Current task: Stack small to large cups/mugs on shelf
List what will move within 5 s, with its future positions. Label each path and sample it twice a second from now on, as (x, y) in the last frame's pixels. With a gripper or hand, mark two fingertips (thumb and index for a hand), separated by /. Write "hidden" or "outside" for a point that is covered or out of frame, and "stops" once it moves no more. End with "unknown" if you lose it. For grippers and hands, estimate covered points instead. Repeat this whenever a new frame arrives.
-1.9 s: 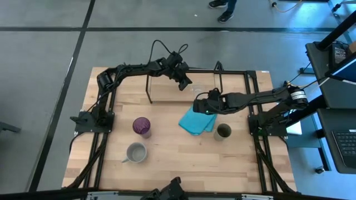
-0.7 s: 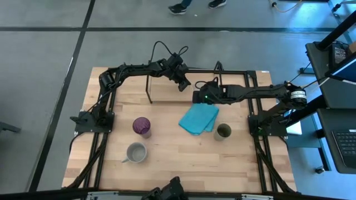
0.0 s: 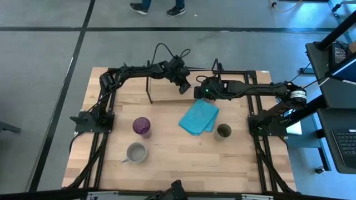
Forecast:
robot's right gripper: (203, 93)/(203, 93) (200, 96)/(200, 96) (198, 104)/(199, 103) (211, 105)/(211, 104) (203, 99)/(204, 99) (205, 99)/(205, 98) (205, 96)/(205, 95) (205, 96)/(205, 96) (205, 99)/(205, 99) (206, 94)/(206, 93) (205, 90)/(206, 90)

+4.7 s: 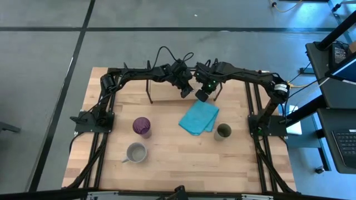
robot's left gripper: (194, 90)/(194, 91) (194, 90)/(194, 91) (195, 91)/(195, 92) (196, 91)/(196, 91) (197, 90)/(197, 91) (197, 93)/(197, 94) (195, 89)/(196, 89) (189, 80)/(189, 80) (187, 76)/(187, 76) (182, 75)/(182, 75) (177, 71)/(178, 72)
robot's right gripper: (205, 92)/(206, 92) (207, 87)/(207, 87) (206, 85)/(207, 84) (207, 84)/(207, 84) (207, 84)/(207, 84) (207, 84)/(207, 84) (207, 84)/(207, 83) (206, 81)/(206, 81) (204, 73)/(204, 73) (215, 56)/(215, 56) (215, 57)/(215, 57)

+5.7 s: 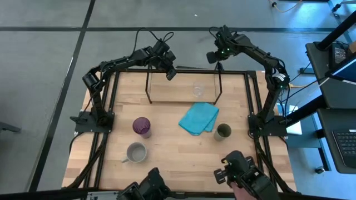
human hand: (232, 183)/(238, 177) (225, 181)/(233, 176) (228, 192)/(236, 187) outside outside outside outside outside outside outside outside
robot's left gripper: (177, 71)/(177, 72) (181, 75)/(181, 75) (188, 86)/(188, 86) (192, 90)/(192, 91) (194, 90)/(194, 90) (194, 88)/(194, 88) (196, 87)/(196, 88) (189, 86)/(189, 87) (183, 79)/(183, 80) (172, 76)/(172, 76) (170, 72)/(170, 73)
robot's right gripper: (217, 59)/(217, 59) (210, 49)/(211, 49) (211, 49)/(211, 49) (208, 54)/(209, 53) (207, 56)/(208, 56) (205, 58)/(205, 58) (204, 59)/(205, 58) (199, 66)/(199, 65) (191, 67)/(191, 66) stops

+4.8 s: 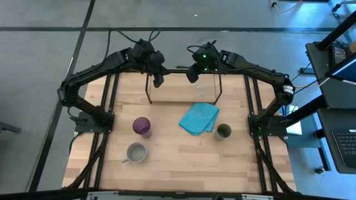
robot's left gripper: (170, 72)/(170, 73) (170, 73)/(170, 73) (170, 72)/(170, 73) (170, 73)/(170, 73) (164, 74)/(164, 74) (150, 77)/(151, 78) (135, 97)/(135, 97) (121, 112)/(122, 112) (127, 120)/(127, 120) (121, 136)/(121, 136) (125, 140)/(126, 143)

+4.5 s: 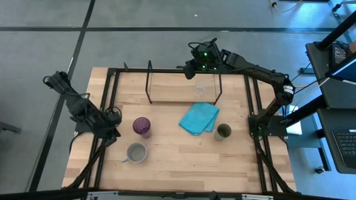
gray mug: (136, 153) (136, 153) (136, 153) (136, 153) (136, 153) (134, 153) (131, 153) (125, 147) (125, 133) (135, 114) (150, 98)
robot's left gripper: (121, 136)/(121, 136) (125, 140)/(126, 143) (128, 144)/(129, 148) (130, 145)/(132, 149) (130, 145)/(133, 149) (131, 146)/(132, 147) (130, 147)/(130, 148) (123, 141)/(123, 141) (123, 125)/(123, 125) (128, 107)/(128, 107) (146, 89)/(146, 89)
robot's right gripper: (186, 63)/(186, 63) (187, 65)/(187, 64) (187, 65)/(188, 65) (188, 67)/(189, 66) (190, 68)/(190, 68) (190, 68)/(190, 68) (190, 68)/(190, 68) (190, 68)/(190, 68) (190, 68)/(190, 68) (190, 69)/(191, 69) (185, 67)/(186, 66)

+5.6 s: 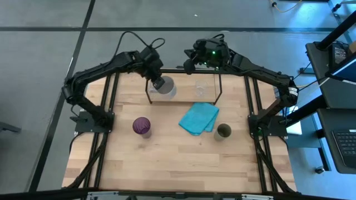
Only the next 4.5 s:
robot's left gripper: (162, 79)/(162, 80) (167, 77)/(167, 77) (167, 78)/(167, 78) (168, 76)/(168, 77) (168, 76)/(168, 77) (166, 77)/(166, 78) (166, 76)/(167, 78) (166, 74)/(167, 76) (154, 78)/(155, 79) (157, 83)/(157, 83)
robot's right gripper: (184, 51)/(185, 51) (185, 53)/(185, 53) (186, 58)/(186, 58) (185, 62)/(185, 62) stops

